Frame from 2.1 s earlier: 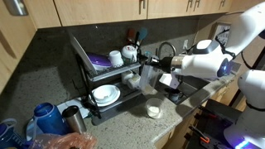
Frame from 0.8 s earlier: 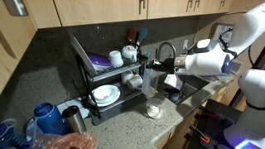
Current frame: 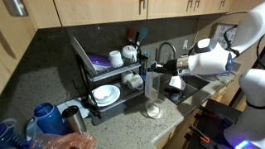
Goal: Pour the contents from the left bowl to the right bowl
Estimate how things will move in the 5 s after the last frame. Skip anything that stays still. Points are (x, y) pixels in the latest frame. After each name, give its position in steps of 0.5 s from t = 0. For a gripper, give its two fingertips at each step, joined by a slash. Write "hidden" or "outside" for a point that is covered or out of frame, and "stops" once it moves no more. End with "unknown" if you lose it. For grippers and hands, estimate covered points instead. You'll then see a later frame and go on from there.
clear rectangular plastic container: (153, 81) (153, 82) (153, 83) (152, 84) (150, 86) (149, 89) (148, 91) (147, 90) (146, 89) stops
gripper: (148, 71)/(147, 70) (148, 71)/(147, 71) (148, 73)/(147, 72) (147, 75)/(146, 74) (145, 76)/(145, 76) (143, 80)/(143, 80) (142, 82)/(142, 82) (141, 81)/(141, 81) (140, 79)/(140, 78) (139, 75)/(138, 75) (139, 78)/(139, 78)

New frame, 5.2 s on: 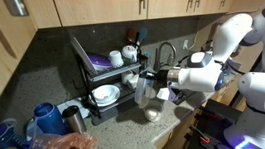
clear rectangular plastic container: (145, 88) (146, 82) (148, 77) (151, 75) (153, 74) (153, 74) (152, 72) (152, 70) stops
gripper: (140, 77)/(139, 76) (142, 71)/(142, 70) (145, 64)/(144, 64) (148, 61)/(148, 61) (151, 59)/(150, 59) (151, 59)/(150, 59) (151, 58)/(150, 58) (150, 55)/(150, 54) stops

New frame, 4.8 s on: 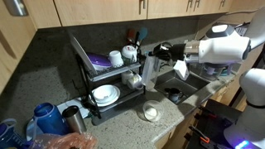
clear rectangular plastic container: (152, 71) (152, 68) (152, 66) (152, 64) (153, 63) (154, 62) (154, 62) (154, 59) (155, 58) (155, 57) (155, 56)
gripper: (149, 55)/(149, 54) (149, 53)/(148, 53) (150, 49)/(149, 49) (151, 47)/(150, 47) (151, 47)/(151, 46) (151, 47)/(151, 46) (152, 46)/(151, 46) (152, 45)/(152, 44) (153, 44)/(152, 44) stops

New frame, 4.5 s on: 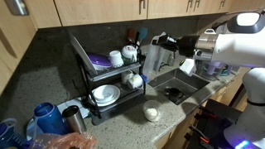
clear rectangular plastic container: (155, 57) (155, 56) (155, 54) (156, 53) (156, 53) (156, 53) (156, 52) (156, 51) (157, 50) (158, 48) (158, 47)
gripper: (153, 43)/(152, 43) (153, 42)/(152, 42) (153, 42)/(153, 41) (154, 41)/(153, 40) (154, 40)/(154, 40) (154, 40)/(154, 40) (154, 39)/(154, 39) (154, 38)/(154, 38) (155, 36)/(155, 36) stops

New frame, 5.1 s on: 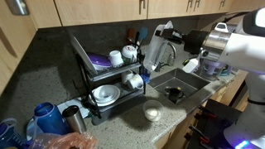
clear rectangular plastic container: (158, 47) (158, 46) (158, 46) (157, 45) (157, 43) (158, 41) (158, 38) (157, 41) (155, 52) (153, 71) (151, 92)
gripper: (156, 34)/(155, 34) (156, 33)/(155, 33) (156, 33)/(155, 33) (155, 32)/(155, 32) (155, 31)/(155, 31) (155, 29)/(155, 29) (156, 25)/(156, 25) (156, 26)/(155, 26) (153, 39)/(153, 39) (150, 56)/(149, 55) (146, 76)/(146, 75)

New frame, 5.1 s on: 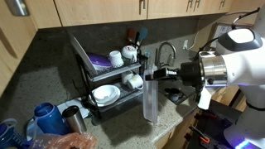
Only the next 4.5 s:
clear rectangular plastic container: (151, 95) (154, 114) (157, 132) (158, 142) (155, 144) (151, 145) (147, 141) (144, 136) (143, 132) (143, 132)
gripper: (146, 79)/(146, 79) (145, 100)/(144, 100) (146, 119)/(145, 119) (148, 134)/(147, 134) (144, 141)/(143, 141) (139, 141)/(139, 141) (133, 133)/(132, 134) (130, 128)/(129, 128) (128, 124)/(128, 125) (128, 125)/(128, 125)

